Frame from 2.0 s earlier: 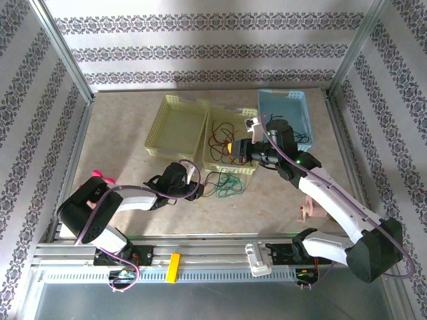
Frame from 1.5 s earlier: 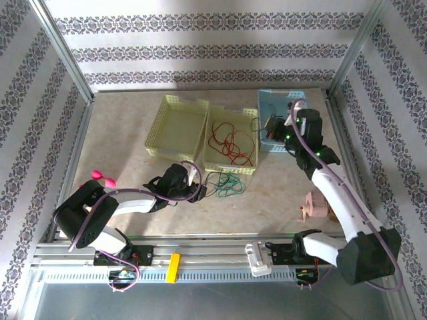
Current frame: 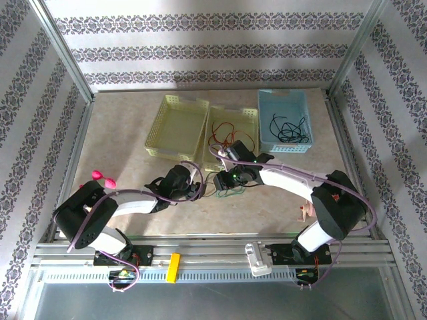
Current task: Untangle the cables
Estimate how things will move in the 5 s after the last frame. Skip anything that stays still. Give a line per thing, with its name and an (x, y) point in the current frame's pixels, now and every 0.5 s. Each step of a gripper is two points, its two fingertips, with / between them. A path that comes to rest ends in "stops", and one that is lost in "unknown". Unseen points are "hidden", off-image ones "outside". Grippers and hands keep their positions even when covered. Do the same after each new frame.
black cable: (215, 183) (215, 183) (215, 180) (228, 160) (256, 138) (278, 137) (299, 137) (310, 129) (300, 121) (284, 127) (278, 129)
green cable: (230, 184) (230, 184) (230, 184) (230, 184) (229, 184) (226, 183) (223, 181) stops
green cable: (229, 187) (229, 187) (229, 187) (229, 187) (228, 187) (224, 186) (220, 186) stops
green cable: (232, 187) (232, 187) (232, 187) (232, 187) (231, 186) (227, 185) (223, 184) stops
robot's left gripper: (192, 181)/(203, 186) (192, 180)/(203, 185) (189, 179)/(201, 184) (188, 179)/(202, 185) (207, 179)/(222, 190) (215, 181)/(221, 184) (212, 185)/(212, 185) (208, 188)/(208, 188) stops
robot's right gripper: (217, 185)/(224, 182) (216, 187)/(222, 185) (215, 182)/(216, 181) (234, 138)/(234, 138) (267, 118)/(267, 118) (291, 119)/(292, 119) (324, 126)/(325, 126) (329, 121)/(330, 121) (326, 83)/(327, 83) (292, 102)/(292, 102) (290, 119)/(298, 125)

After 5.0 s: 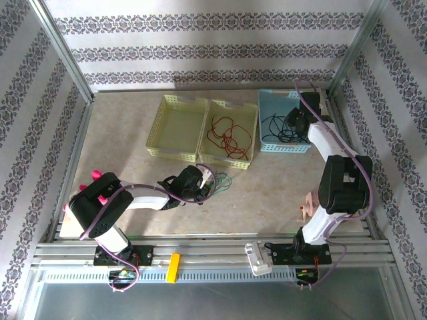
green cable: (222, 181) (222, 181) (226, 180) (234, 178) (241, 176) (254, 176) (282, 170) (319, 157) (308, 148) (292, 130) (226, 139)
robot's left gripper: (208, 189)/(208, 189) (208, 189)/(208, 189) (208, 189)/(208, 189) (208, 189)/(208, 189) (208, 187)/(208, 188) (207, 189)/(207, 189) (207, 189)/(207, 189) (209, 191)/(209, 191) (206, 187)/(217, 196) (211, 166)/(226, 179) (219, 151)/(228, 160)
robot's right gripper: (291, 119)/(298, 125) (264, 134)/(273, 138) (226, 188)/(233, 187) (229, 184)/(230, 183) (262, 173)/(262, 173) (298, 172)/(298, 172) (328, 166)/(329, 166) (347, 159)/(347, 160) (340, 153)/(341, 153) (313, 125)/(313, 125) (250, 135)/(250, 135)

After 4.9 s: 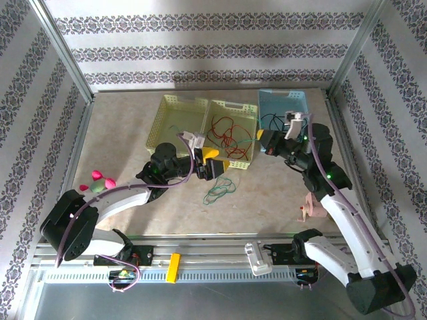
green cable: (228, 140) (219, 139) (209, 145) (210, 148) (207, 152) (181, 131) (179, 122) (179, 132) stops
robot's left gripper: (218, 152)/(228, 162) (211, 148)/(219, 153) (201, 144)/(205, 145) (219, 163)/(220, 163) (223, 172)/(223, 173) (200, 151)/(200, 151) (183, 124)/(183, 124) (175, 129)/(191, 124) (193, 152)/(210, 159) (199, 196)/(208, 203) (204, 197)/(204, 197)
robot's right gripper: (259, 132)/(259, 132) (242, 142)/(243, 142) (239, 151)/(240, 151) (235, 145)/(235, 145) (222, 134)/(225, 135) (240, 127)/(248, 129) (243, 136)/(252, 138) (245, 141)/(254, 143) (229, 177)/(237, 176) (229, 186)/(237, 186) (227, 186)/(236, 185)

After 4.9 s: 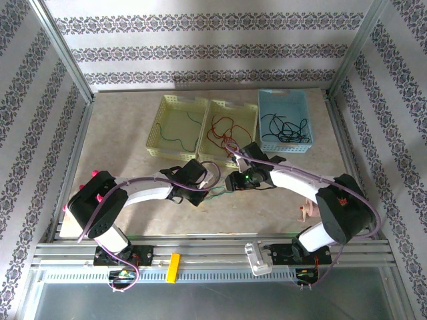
green cable: (217, 191) (213, 180) (191, 154) (187, 147) (184, 140) (181, 134) stops
green cable: (222, 188) (220, 185) (222, 183) (222, 183) (222, 183) (223, 183) (223, 183) (223, 184) (225, 183) (225, 177) (203, 153)
robot's left gripper: (202, 197)/(202, 197) (205, 188)/(205, 188) (186, 165)/(186, 165) (173, 129)/(173, 129) (183, 142)/(201, 148) (210, 180)/(218, 188) (217, 182)/(219, 184) (222, 192)/(222, 192) (226, 184)/(226, 184) (226, 180)/(226, 180) (211, 158)/(211, 158)
robot's right gripper: (228, 186)/(236, 186) (228, 183)/(234, 182) (235, 182)/(241, 182) (229, 181)/(238, 180) (229, 183)/(237, 182) (235, 176)/(244, 176) (237, 175)/(245, 175) (238, 177)/(246, 176) (235, 177)/(242, 177) (240, 178)/(245, 178) (246, 169)/(254, 171)

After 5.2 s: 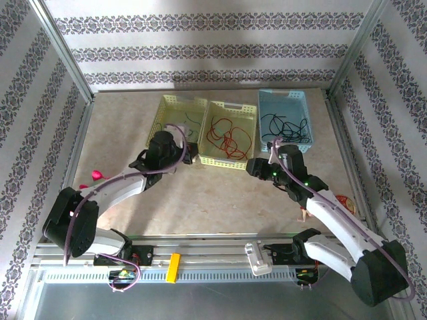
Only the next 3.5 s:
green cable: (188, 139) (186, 137) (184, 136) (183, 135) stops
robot's left gripper: (198, 145)/(198, 145) (170, 123)/(177, 120) (149, 120)/(172, 114) (114, 160)/(138, 156) (120, 151)/(143, 149) stops
robot's right gripper: (247, 163)/(256, 164) (249, 164)/(258, 165) (269, 157)/(283, 161) (276, 154)/(300, 155) (259, 149)/(281, 142) (284, 142)/(307, 144) (280, 142)/(303, 144) (279, 142)/(302, 144)

